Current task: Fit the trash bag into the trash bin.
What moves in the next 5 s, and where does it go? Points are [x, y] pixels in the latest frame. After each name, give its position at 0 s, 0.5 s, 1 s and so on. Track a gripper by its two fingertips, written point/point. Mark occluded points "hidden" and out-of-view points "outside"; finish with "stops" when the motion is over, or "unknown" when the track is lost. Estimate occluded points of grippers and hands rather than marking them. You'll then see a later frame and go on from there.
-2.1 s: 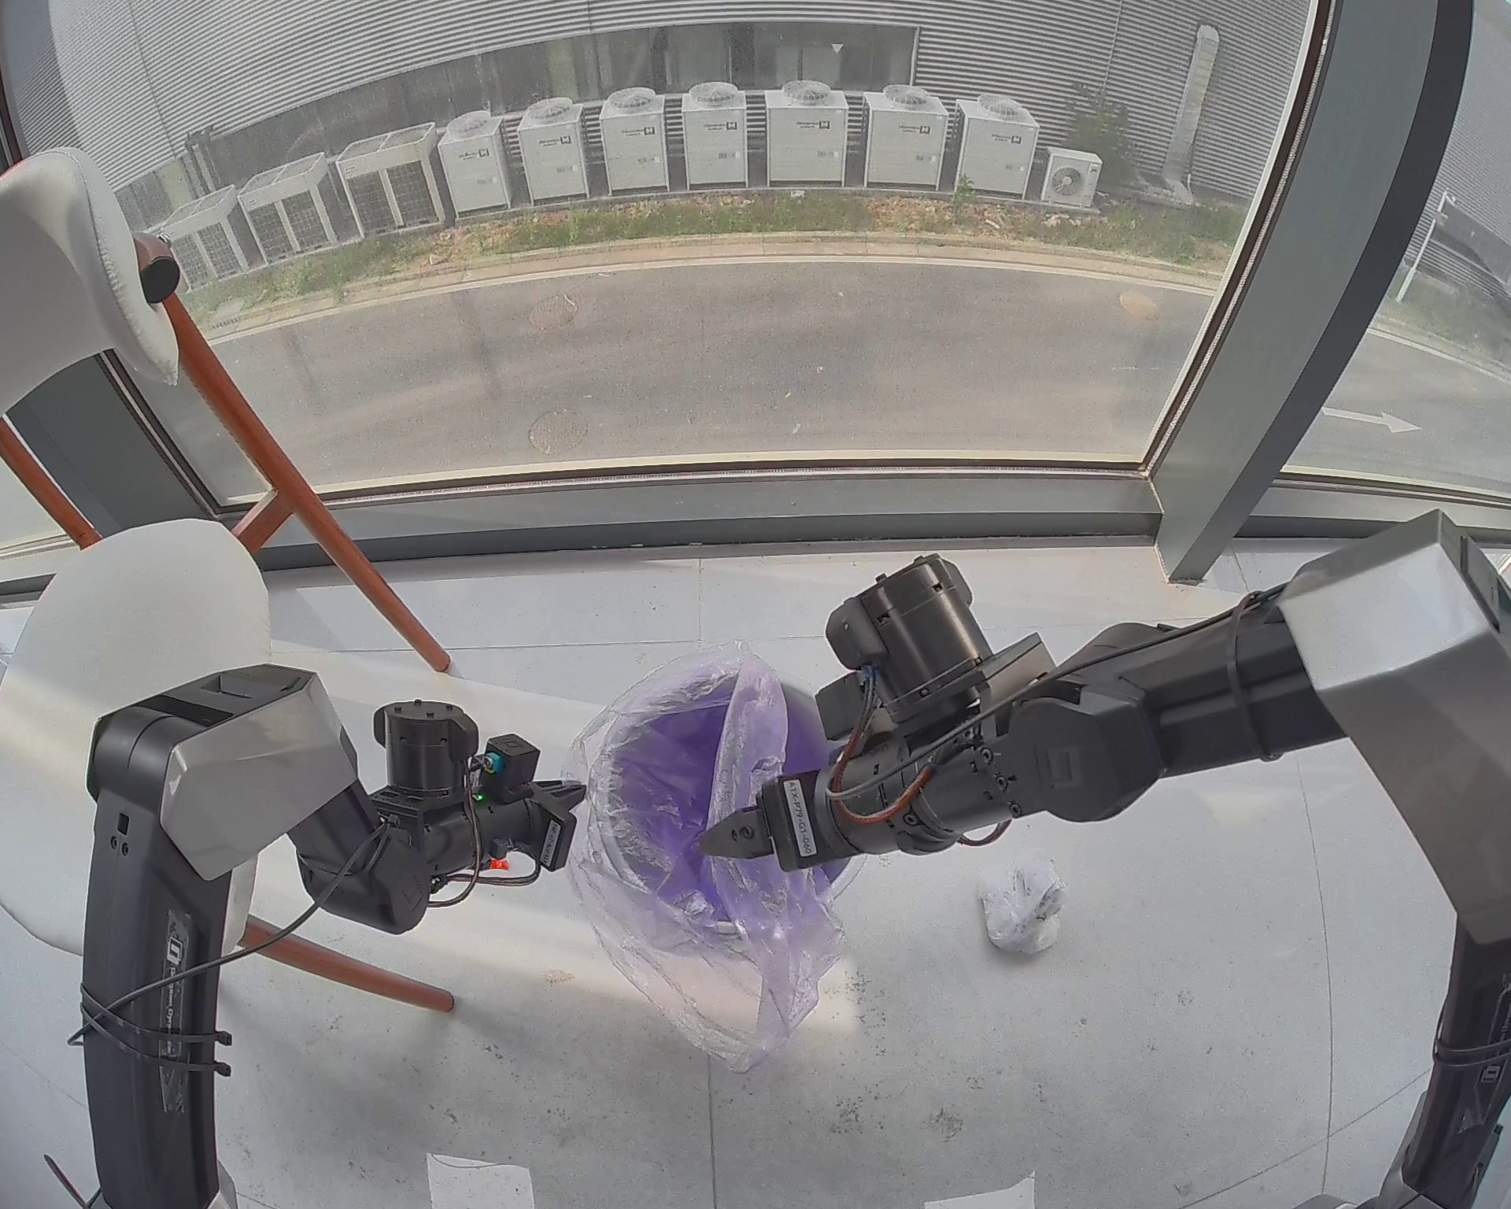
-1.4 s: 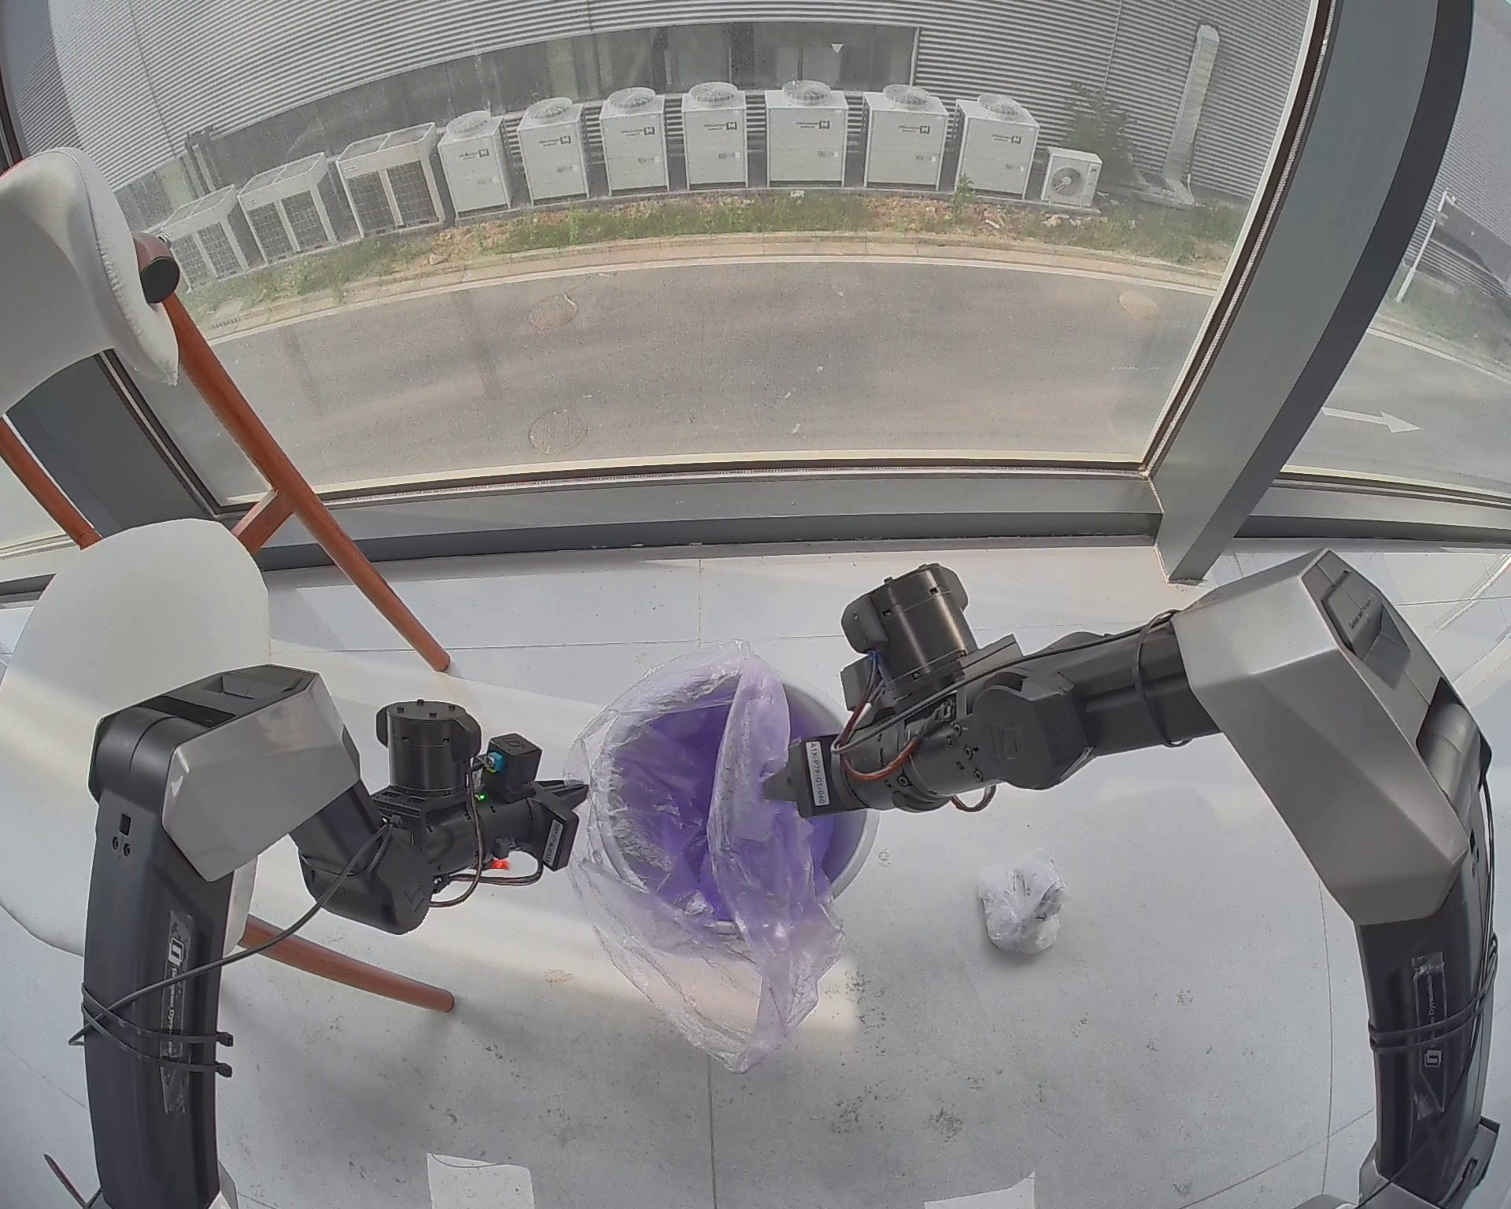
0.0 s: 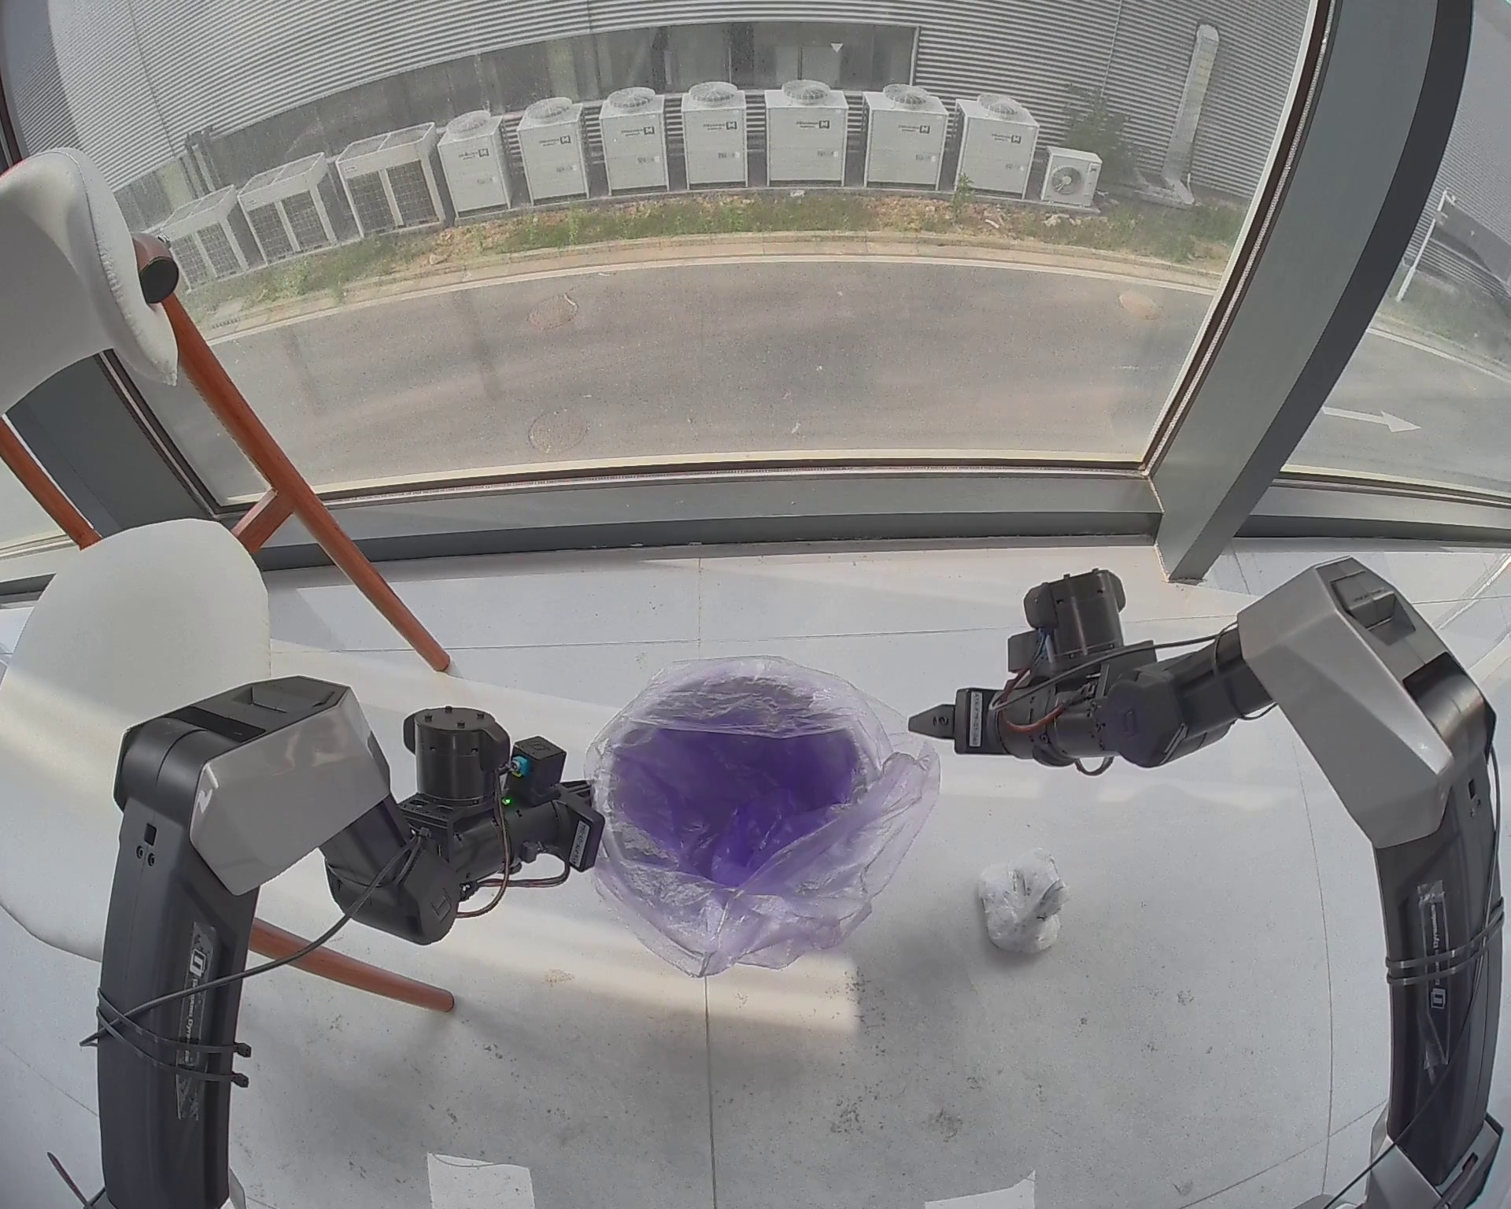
robot's left gripper: [601, 789]/[606, 791] [601, 781]/[606, 784] [593, 766]/[621, 781] [554, 740]/[640, 786] [507, 715]/[595, 757] [584, 723]/[675, 778] [698, 796]/[787, 866] [719, 822]/[784, 921] [711, 854]/[767, 949] [734, 885]/[772, 953] [726, 1031]/[728, 1036]
robot's right gripper: [914, 731]/[990, 735] [842, 730]/[937, 762] [784, 797]/[886, 815] [838, 775]/[843, 776] [915, 817]/[920, 817] [922, 884]/[926, 883] [893, 937]/[897, 935] [889, 940]/[894, 939] stops

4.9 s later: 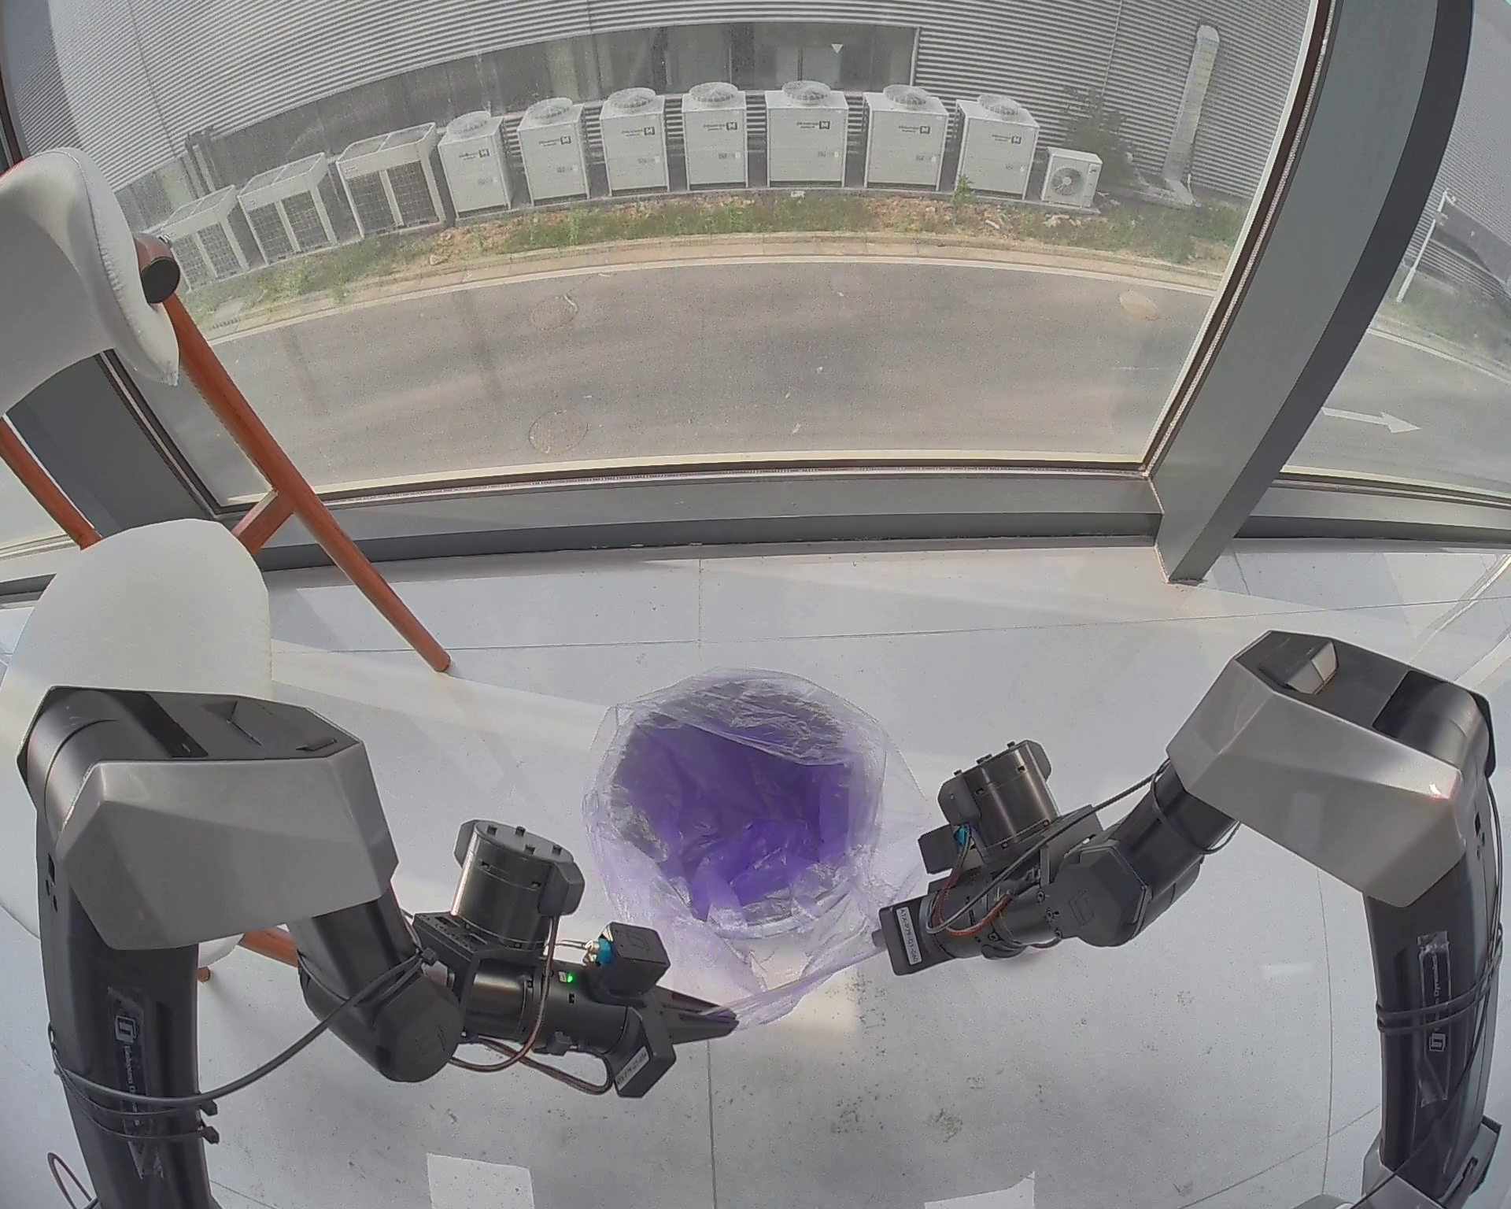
robot's left gripper: [728, 1016]/[730, 1022] [719, 1039]/[722, 1044] [710, 1022]/[713, 1027] [712, 1009]/[715, 1013] [711, 1015]/[714, 1019] [705, 1011]/[708, 1015] [707, 992]/[711, 996] [703, 991]/[707, 995] [696, 986]/[707, 999] [651, 966]/[723, 1048] [630, 930]/[714, 1019]
robot's right gripper: [881, 939]/[885, 938] [894, 886]/[898, 885] [874, 853]/[960, 837] [845, 718]/[937, 702] [816, 709]/[892, 697] [853, 688]/[858, 688] [885, 650]/[888, 650] [894, 665]/[907, 666] [905, 684]/[979, 705] [1024, 783]/[1096, 788] [1040, 829]/[1114, 837]

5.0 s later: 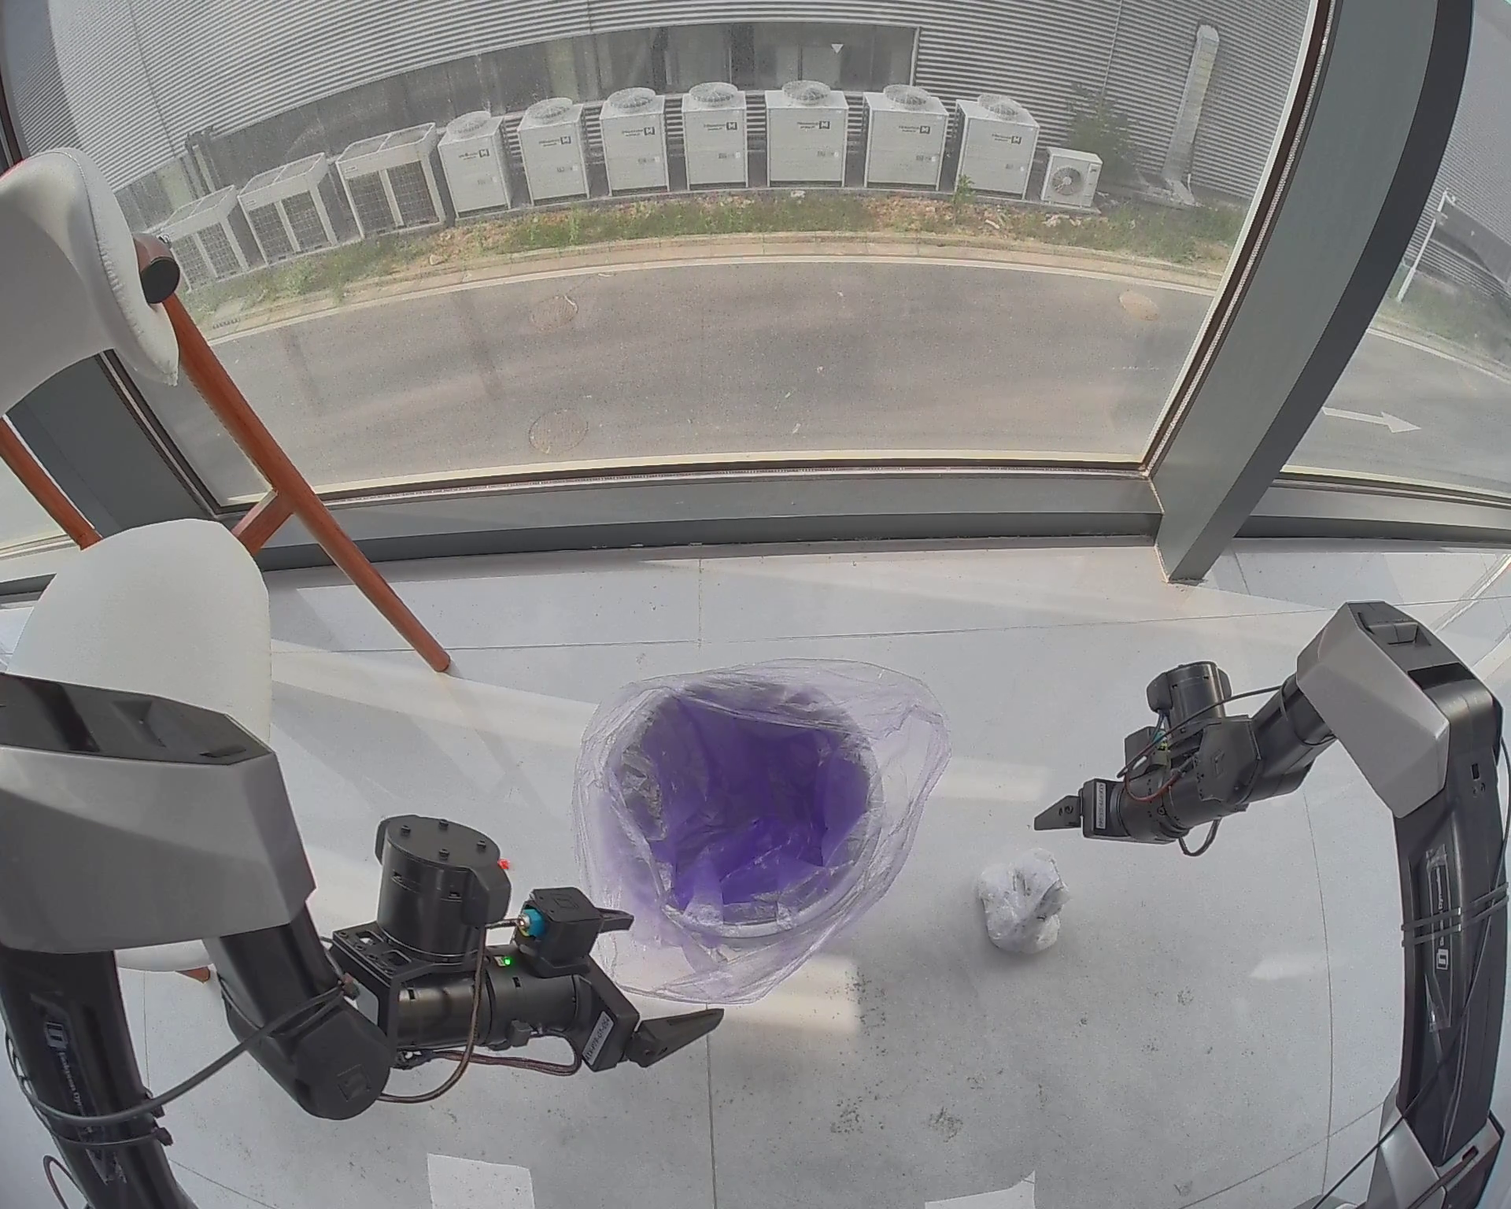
crumpled white paper ball: [1020, 904] [1020, 904] [1020, 904] [1020, 928] [1039, 893] [1105, 718] [956, 666] [831, 654] [766, 646] [744, 697] [732, 763]
robot's left gripper: [630, 930]/[714, 1019] [587, 834]/[692, 913] [563, 800]/[672, 876] [560, 796]/[669, 872] [551, 792]/[661, 868] [530, 780]/[643, 857] [453, 711]/[568, 774] [439, 690]/[554, 750] [438, 695]/[553, 756] [437, 713]/[552, 775] [436, 713]/[551, 775]
robot's right gripper: [1040, 829]/[1114, 837] [1018, 828]/[1091, 832] [999, 848]/[1071, 850] [1031, 881]/[1036, 881] [1046, 854]/[1051, 855] [1112, 664]/[1117, 665] [975, 595]/[982, 595] [842, 592]/[848, 591] [783, 574]/[789, 574] [753, 691]/[759, 689] [755, 729]/[761, 727]

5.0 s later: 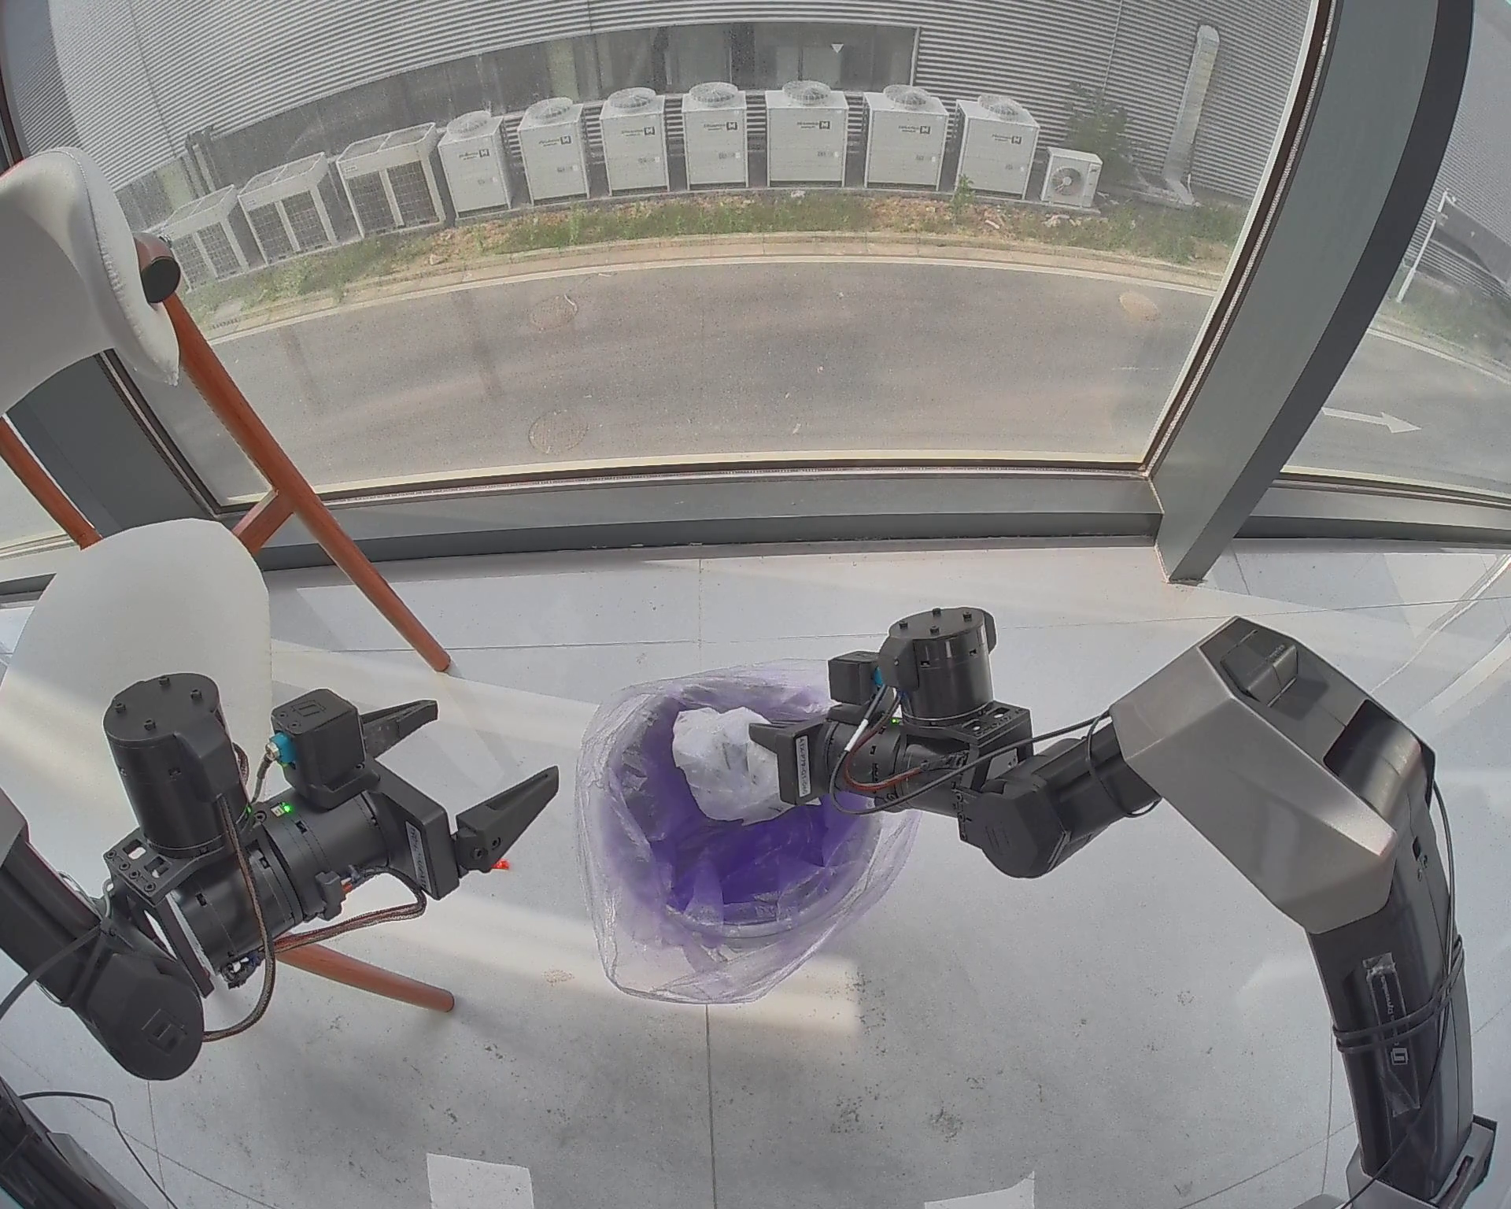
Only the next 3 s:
crumpled white paper ball: [732, 763] [774, 817] stops
robot's left gripper: [436, 713]/[551, 775] [420, 697]/[536, 758] [250, 626]/[364, 649] [113, 712]/[211, 720] [72, 911]/[168, 948] [95, 1025]/[207, 1087] [83, 1020]/[193, 1082]
robot's right gripper: [755, 729]/[761, 727] [741, 738]/[812, 718] [874, 499]/[984, 499] [1325, 501]/[1402, 528] [1452, 819]/outside [1416, 1010]/[1499, 954] [1421, 1011]/[1503, 955]

